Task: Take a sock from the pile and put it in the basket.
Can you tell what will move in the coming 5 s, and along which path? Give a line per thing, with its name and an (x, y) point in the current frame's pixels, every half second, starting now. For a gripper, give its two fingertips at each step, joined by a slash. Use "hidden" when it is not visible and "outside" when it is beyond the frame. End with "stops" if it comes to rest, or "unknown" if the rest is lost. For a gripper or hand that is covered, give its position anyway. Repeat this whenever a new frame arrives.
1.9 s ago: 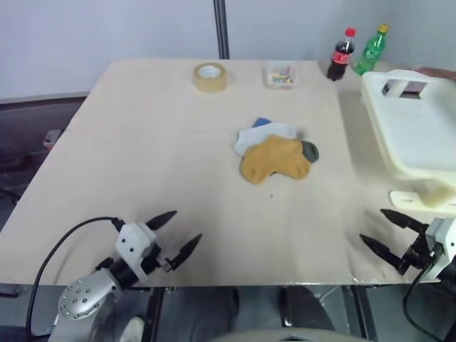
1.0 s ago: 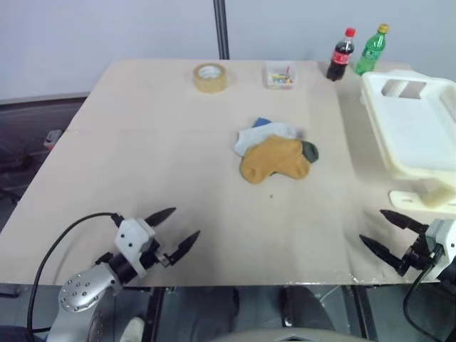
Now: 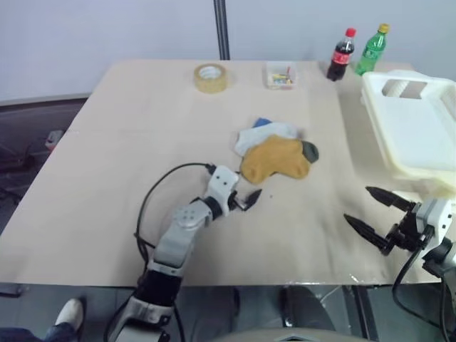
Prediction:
mustard yellow sock: (269, 157) (270, 157) (271, 157) (271, 158) (271, 159) (273, 182) (287, 218) stops
left gripper: (241, 175)/(261, 190) (242, 173)/(261, 185) (243, 170)/(260, 180) (245, 169)/(261, 178) (250, 168)/(258, 170) (253, 203)/(256, 205) (259, 224)/(263, 233) (243, 199)/(255, 221) (242, 194)/(256, 219) (246, 197)/(259, 224) (255, 194)/(268, 223)
right gripper: (366, 187)/(343, 214) (364, 189)/(342, 216) (362, 190)/(340, 217) (361, 192)/(338, 220) (360, 198)/(337, 225) (359, 199)/(336, 227) (358, 199)/(336, 227) (358, 198)/(336, 225) (357, 197)/(335, 224) stops

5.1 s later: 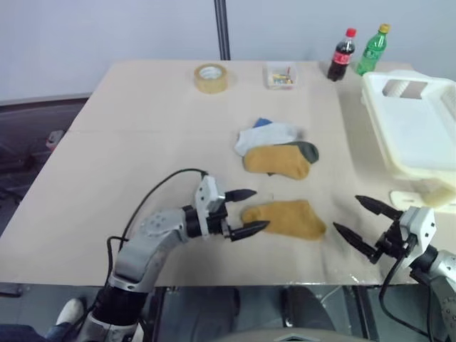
mustard yellow sock: (286, 219) (286, 219) (289, 223) (294, 229) (294, 244) (295, 244) (294, 248) (294, 252) (294, 249) (291, 242) (286, 234)
left gripper: (256, 192)/(270, 222) (268, 217)/(276, 249) (274, 234)/(280, 268) (275, 236)/(284, 269) (272, 215)/(282, 247) (271, 210)/(281, 238) (263, 227)/(271, 258) (260, 238)/(267, 271) (261, 235)/(268, 266) (259, 216)/(268, 242) (257, 204)/(267, 227)
right gripper: (355, 196)/(333, 222) (353, 199)/(331, 226) (353, 202)/(332, 228) (353, 199)/(331, 227) (352, 200)/(331, 227) (351, 198)/(329, 224) (343, 210)/(324, 239) (328, 230)/(316, 253) (321, 241)/(317, 248) (313, 229)/(314, 234) (306, 217)/(307, 222)

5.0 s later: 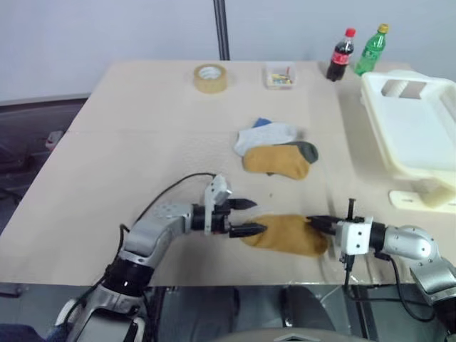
mustard yellow sock: (286, 234) (286, 229) (286, 230) (289, 233) (290, 235) (291, 236) (291, 220) (289, 227) stops
left gripper: (257, 204)/(267, 227) (254, 197)/(266, 220) (239, 190)/(254, 212) (248, 196)/(261, 221) (253, 200)/(265, 226) (256, 207)/(264, 239) (256, 184)/(266, 214) (249, 186)/(262, 215) (246, 153)/(266, 166) (246, 150)/(265, 157) (250, 157)/(262, 162)
right gripper: (306, 217)/(307, 222) (306, 210)/(308, 216) (307, 212)/(309, 218) (308, 213)/(309, 218) (307, 214)/(308, 219) (306, 212)/(308, 217) (308, 202)/(309, 207) (321, 192)/(311, 227) (321, 173)/(306, 204) stops

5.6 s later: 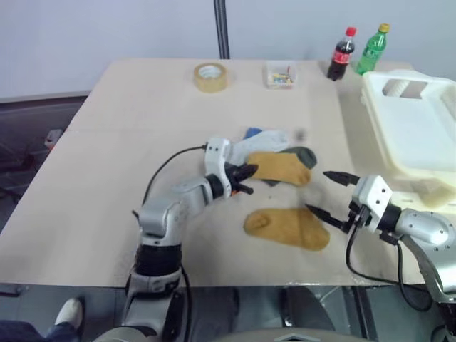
mustard yellow sock: (279, 167) (288, 167) (294, 153) (291, 153) (293, 153) (294, 153) (291, 157) (278, 168) (264, 185) (264, 185) (267, 187)
light grey sock: (256, 145) (268, 144) (277, 133) stops
dark green sock: (286, 164) (294, 164) (299, 152) stops
blue sock: (261, 151) (271, 150) (280, 140) stops
left gripper: (255, 166)/(258, 167) (265, 168)/(268, 170) (272, 152)/(275, 154) (272, 155)/(278, 156) (272, 147)/(278, 148) (273, 143)/(278, 143) (268, 153)/(270, 154) (250, 169)/(253, 170) (231, 185)/(234, 187) (233, 188)/(236, 190) (237, 192)/(240, 194)
right gripper: (323, 173)/(305, 204) (315, 170)/(298, 202) (316, 169)/(298, 200) (318, 171)/(299, 202) (317, 172)/(299, 203) (316, 174)/(298, 205) (318, 174)/(300, 204) (322, 173)/(302, 200) (311, 179)/(293, 199) (296, 183)/(283, 194) (297, 189)/(292, 193)

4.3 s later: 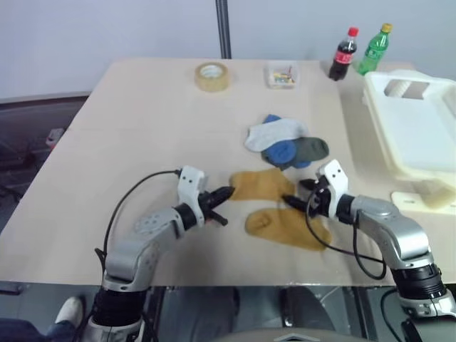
mustard yellow sock: (264, 185) (264, 185) (278, 196) (287, 220) (287, 228) (290, 229) (291, 229) (292, 229) stops
left gripper: (232, 187)/(235, 189) (235, 190)/(238, 191) (241, 198)/(243, 200) (245, 216)/(247, 218) (245, 219)/(247, 221) (244, 215)/(257, 227) (243, 213)/(257, 224) (249, 211)/(261, 221) (259, 219)/(269, 228) (270, 234)/(281, 239) (276, 226)/(284, 230)
right gripper: (299, 182)/(281, 197) (293, 185)/(286, 191) (315, 197)/(309, 201) (329, 223)/(323, 230) (327, 201)/(311, 223) (312, 200)/(296, 225) (305, 200)/(290, 225) (294, 199)/(280, 226) (298, 201)/(285, 227) stops

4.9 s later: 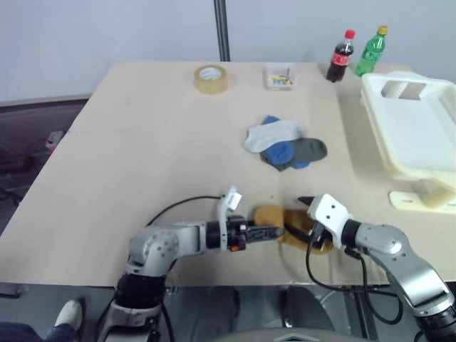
mustard yellow sock: (294, 229) (300, 229) (305, 229) (309, 228) (313, 228) (316, 228) (315, 228) (314, 228) (314, 229) (313, 229) (325, 211)
mustard yellow sock: (294, 228) (299, 227) (304, 227) (308, 227) (312, 227) (315, 227) (314, 227) (313, 227) (313, 228) (312, 228) (324, 210)
left gripper: (275, 228)/(284, 232) (279, 216)/(288, 222) (283, 212)/(293, 220) (288, 212)/(298, 222) (295, 213)/(306, 224) (304, 216)/(317, 229) (308, 221)/(319, 236) (311, 226)/(320, 242) (311, 223)/(320, 238) (310, 219)/(320, 235) (299, 203)/(310, 225)
right gripper: (297, 198)/(284, 224) (297, 198)/(285, 224) (308, 200)/(296, 227) (327, 204)/(313, 230) (334, 205)/(320, 231) (336, 200)/(319, 226) (334, 205)/(313, 224) (333, 209)/(310, 223) (334, 220)/(313, 234) (324, 224)/(312, 237) (332, 208)/(324, 216)

